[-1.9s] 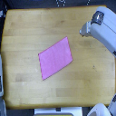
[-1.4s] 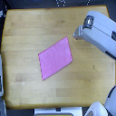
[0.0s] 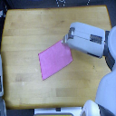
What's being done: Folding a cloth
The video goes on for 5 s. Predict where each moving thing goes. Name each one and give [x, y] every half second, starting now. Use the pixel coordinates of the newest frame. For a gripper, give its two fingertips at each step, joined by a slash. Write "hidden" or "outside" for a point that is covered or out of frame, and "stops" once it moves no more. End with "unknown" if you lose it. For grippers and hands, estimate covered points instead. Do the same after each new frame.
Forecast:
pink cloth: [55, 58] [55, 58] [55, 58] [56, 57] [57, 57] [57, 57] [57, 56] [55, 58] [46, 64] [40, 70] [37, 72]
robot gripper: [65, 46]/[74, 47] [65, 46]/[74, 47] [65, 46]/[74, 47] [67, 46]/[71, 47] [69, 46]/[70, 47] [69, 46]/[70, 47] [69, 46]/[70, 46] [64, 46]/[65, 46] [53, 52]/[54, 52] [45, 58]/[46, 58] [39, 59]/[40, 59]

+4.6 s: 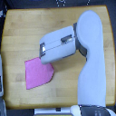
pink cloth: [38, 71] [36, 72] [34, 73] [31, 75] [31, 74] [31, 74] [31, 73] [32, 72] [32, 71] [31, 71] [31, 71]
robot gripper: [43, 59]/[45, 59] [37, 60]/[39, 60] [28, 63]/[29, 63] [21, 70]/[23, 70] [22, 69]/[23, 68] [23, 67]/[24, 67] [24, 65]/[25, 65] [24, 62]/[26, 62] [24, 59]/[29, 59] [24, 54]/[33, 54] [26, 39]/[36, 40]

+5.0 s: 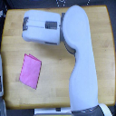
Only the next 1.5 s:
robot gripper: [26, 39]/[36, 40] [36, 20]/[47, 21] [59, 14]/[70, 16] [79, 15]/[90, 16]

